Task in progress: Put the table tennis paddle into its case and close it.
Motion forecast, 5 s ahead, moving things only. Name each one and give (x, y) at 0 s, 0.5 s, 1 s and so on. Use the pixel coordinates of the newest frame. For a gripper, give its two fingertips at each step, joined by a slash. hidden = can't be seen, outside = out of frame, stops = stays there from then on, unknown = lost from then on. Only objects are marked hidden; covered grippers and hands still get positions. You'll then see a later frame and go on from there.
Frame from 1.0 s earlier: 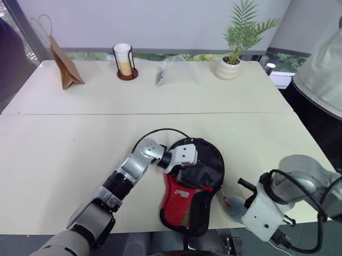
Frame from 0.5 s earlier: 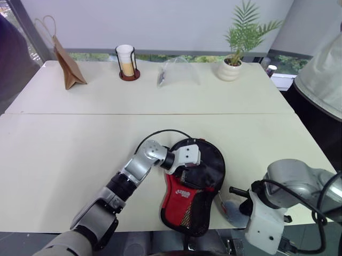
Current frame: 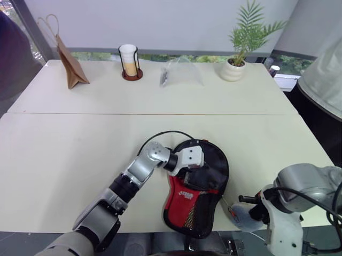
red and black paddle case: (196, 187) (195, 189) (189, 192) (183, 191) (179, 185) (183, 181) (187, 171) (194, 171) (198, 171) stops
blue-grey pom-pom zipper pull: (245, 217) (242, 220) (234, 220) (224, 203) (215, 163) (214, 133) (211, 114) (226, 139) (238, 165) (258, 193) (264, 192)
left gripper: (205, 190)/(206, 188) (204, 192)/(205, 190) (200, 193)/(202, 190) (199, 187)/(201, 185) (198, 174)/(199, 172) (192, 165)/(193, 162) (194, 157)/(195, 155) (200, 162)/(200, 160) (204, 164)/(205, 162) stops
right gripper: (245, 218)/(247, 209) (241, 221)/(243, 212) (233, 220)/(235, 212) (224, 205)/(223, 196) (215, 168)/(211, 158) (214, 137)/(212, 128) (211, 117)/(209, 109) (227, 144)/(225, 135) (239, 170)/(236, 161) (259, 198)/(257, 188) (265, 197)/(262, 188)

